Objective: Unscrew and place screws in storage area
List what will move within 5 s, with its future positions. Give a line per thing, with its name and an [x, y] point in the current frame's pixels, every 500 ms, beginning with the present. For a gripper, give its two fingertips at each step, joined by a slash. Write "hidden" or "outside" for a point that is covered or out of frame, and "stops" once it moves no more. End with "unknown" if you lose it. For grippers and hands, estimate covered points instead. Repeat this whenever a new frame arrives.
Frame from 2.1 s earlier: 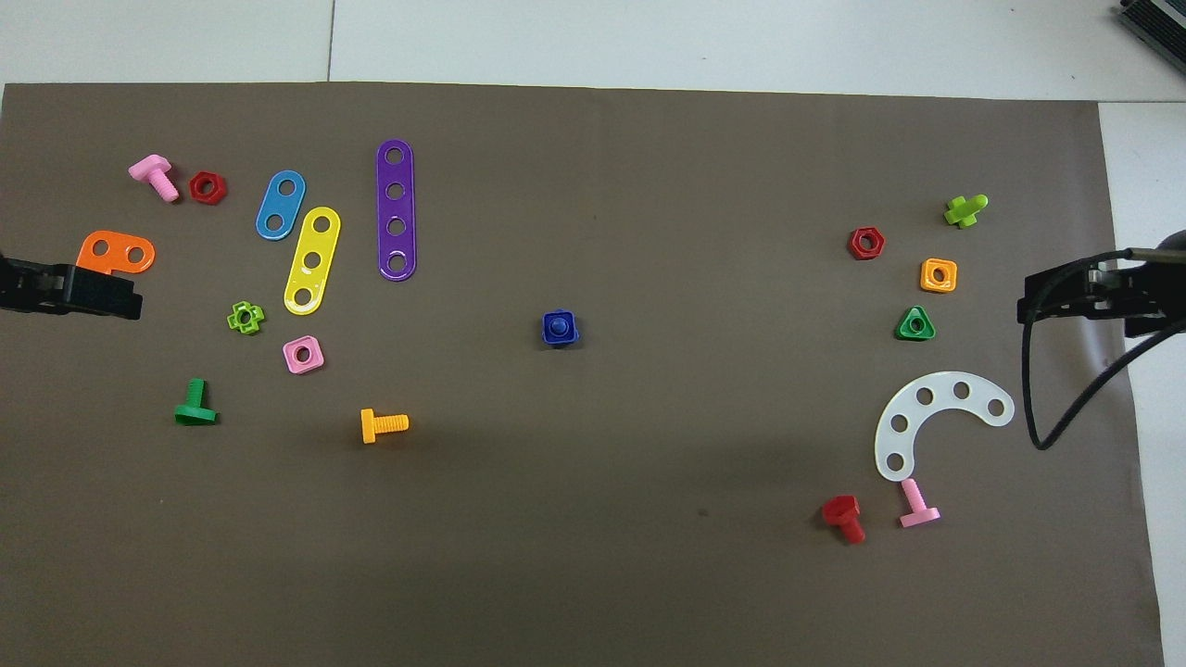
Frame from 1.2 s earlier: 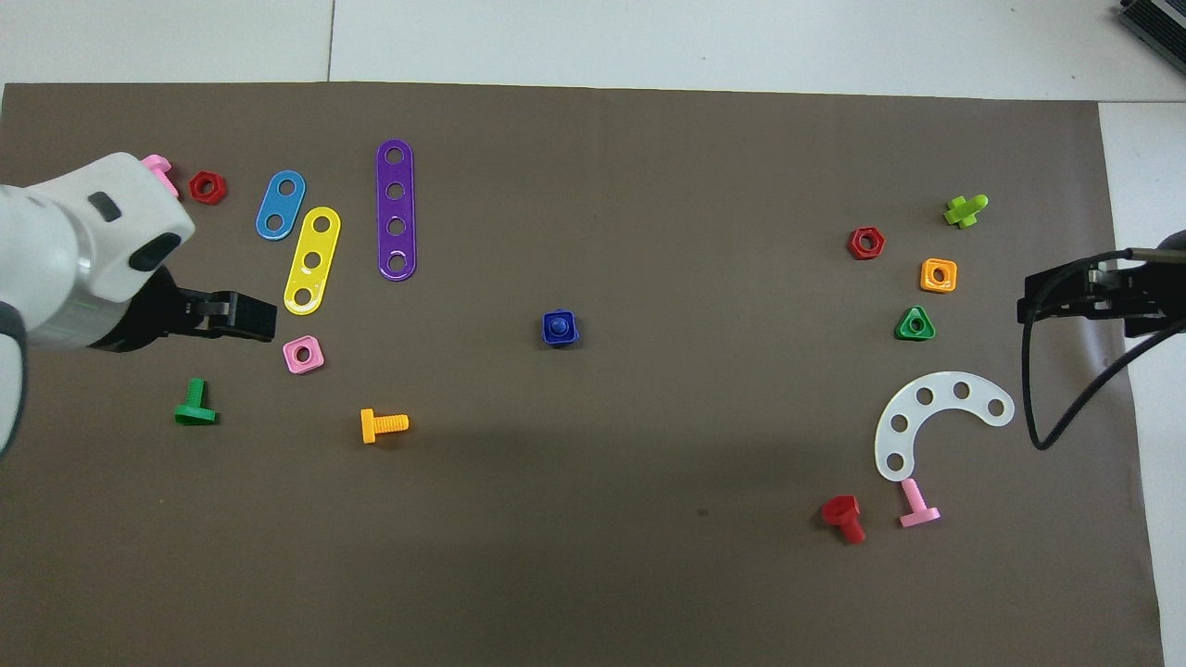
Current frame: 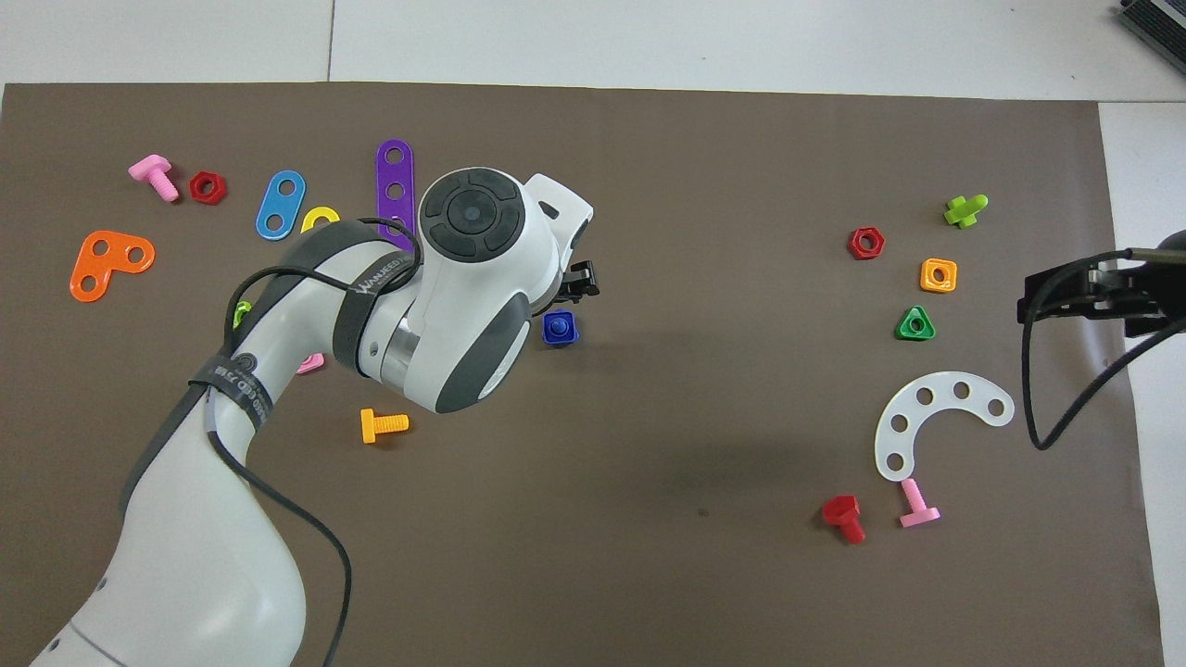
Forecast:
blue square nut: [560, 328] [560, 328] [560, 328] hidden hidden hidden hidden hidden [573, 309] [472, 272] [400, 287]
robot's left gripper: [573, 293]/[508, 305] [586, 294]/[529, 302] [588, 325]/[533, 325] [582, 332]/[534, 331] [580, 336]/[537, 335] [577, 336]/[541, 335] [575, 334]/[543, 333] [574, 325]/[540, 325] [571, 317]/[535, 317] [455, 272]/[420, 270] [404, 307]/[372, 301]
robot's right gripper: [1123, 326]/[1023, 314] [1123, 326]/[1023, 314] [1123, 326]/[1023, 314] [1123, 326]/[1023, 314] [1123, 326]/[1023, 314] [1123, 326]/[1023, 314] [1123, 326]/[1023, 314] [1123, 326]/[1023, 314] [1123, 326]/[1023, 314] [1123, 326]/[1023, 314] [1101, 315]/[1003, 307]

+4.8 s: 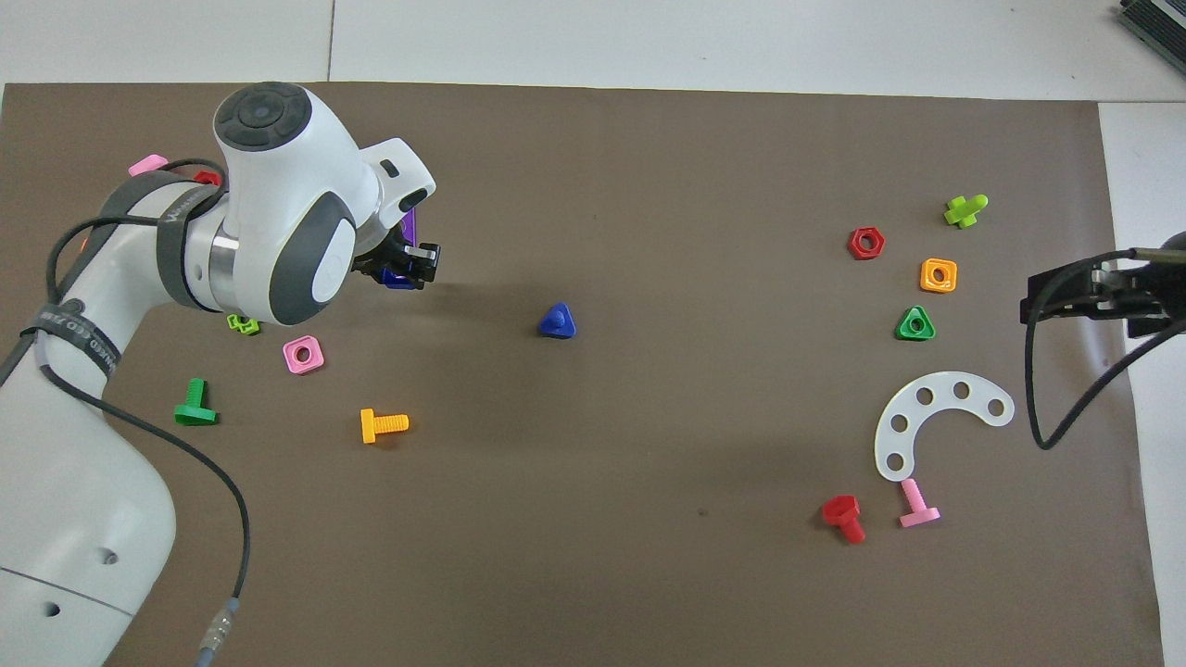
blue square nut: [402, 274] [396, 308] stops
robot's left gripper: [407, 296]/[374, 290] [399, 322]/[361, 313] [364, 299]/[297, 285] [226, 311]/[140, 301] [170, 338]/[74, 331] [162, 320]/[66, 316] [160, 317]/[64, 315] stops
robot's right gripper: [1123, 326]/[1023, 315] [979, 299]/[886, 292] [724, 291]/[648, 275] [603, 312]/[535, 304] [590, 309]/[539, 309] [576, 328]/[542, 329] [573, 322]/[544, 323] [573, 325]/[546, 326] [570, 325]/[549, 325] [569, 322]/[556, 322] [642, 273]/[627, 272]

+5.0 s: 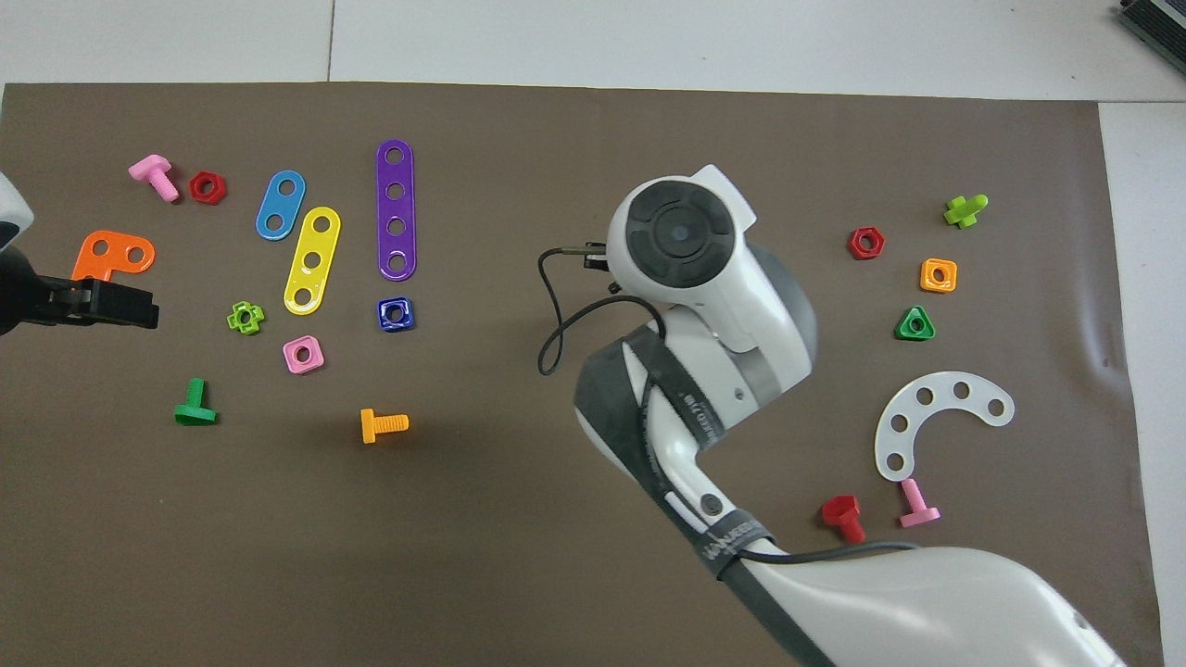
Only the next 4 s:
blue triangular-head screw: hidden [836, 271] [859, 316] [859, 330] stops
robot's right gripper: [649, 270]/[634, 269] [839, 266]/[824, 264] [875, 323]/[861, 322] [869, 336]/[855, 335] [897, 315]/[846, 312] [991, 291]/[912, 281] [1094, 335]/[997, 326] [1118, 334]/[1017, 329] [1144, 331]/[1039, 329]

